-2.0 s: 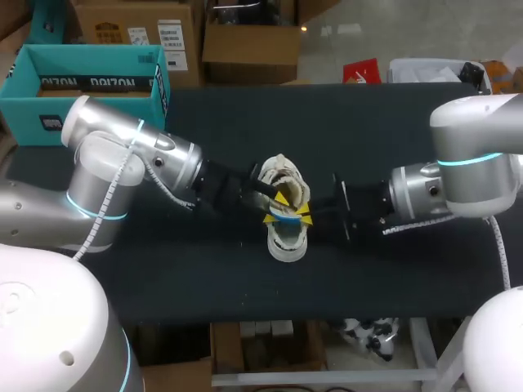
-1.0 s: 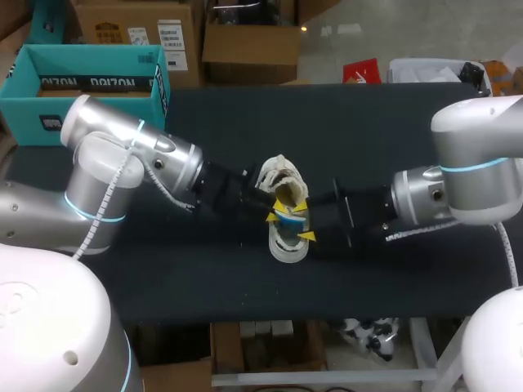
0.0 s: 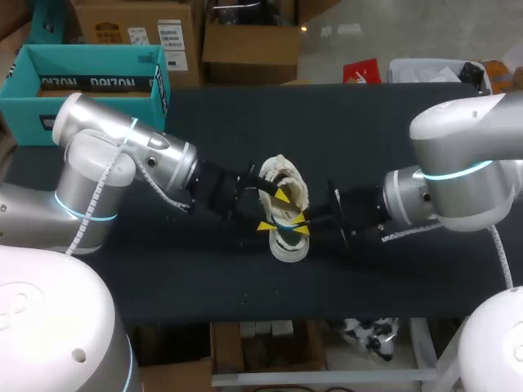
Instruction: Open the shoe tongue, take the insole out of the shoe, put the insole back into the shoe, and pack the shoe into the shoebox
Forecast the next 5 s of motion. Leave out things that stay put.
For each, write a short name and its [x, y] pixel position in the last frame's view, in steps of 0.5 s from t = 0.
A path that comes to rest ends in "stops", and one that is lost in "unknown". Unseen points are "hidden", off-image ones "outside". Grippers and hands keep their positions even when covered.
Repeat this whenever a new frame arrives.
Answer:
robot's left gripper: [277, 210] [257, 194] [246, 189] [242, 186] [234, 184] [230, 173] [234, 175] [233, 175] [233, 175] [233, 176] [236, 179]
robot's right gripper: [299, 227] [298, 230] [298, 232] [298, 228] [282, 227] [287, 233] [287, 230] [296, 232] [293, 235] [296, 221] [322, 209]

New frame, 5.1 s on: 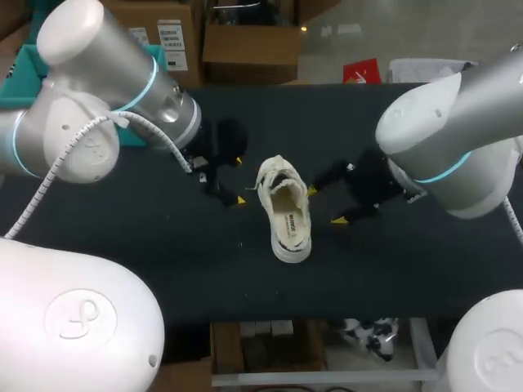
robot's left gripper: [237, 179] [239, 181] [241, 184] [237, 194] [237, 194] [238, 202] [246, 200] [256, 206] [265, 199] [266, 199] [267, 195]
robot's right gripper: [326, 206] [333, 203] [340, 193] [344, 183] [339, 190] [338, 174] [344, 170] [358, 162] [363, 160] [382, 156] [392, 156]

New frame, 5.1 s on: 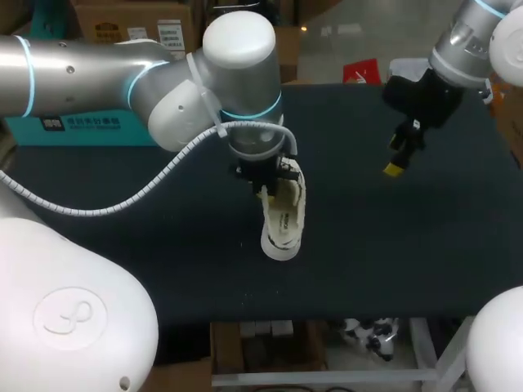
white and black sneaker: [282, 207] [259, 189] [256, 171] [244, 151] [180, 90] [99, 60] [78, 58] [75, 68] [87, 89] [91, 93] [92, 93]
cream insole with blue underside: [283, 208] [260, 193] [255, 175] [242, 156] [177, 96] [96, 65] [75, 64] [73, 73] [85, 93] hidden hidden
robot's left gripper: [266, 192] [251, 171] [249, 150] [237, 125] [173, 67] [91, 32] [57, 28] [66, 45] [85, 71] [93, 65] [101, 54]
robot's right gripper: [394, 156] [389, 160] [394, 160] [397, 165] stops

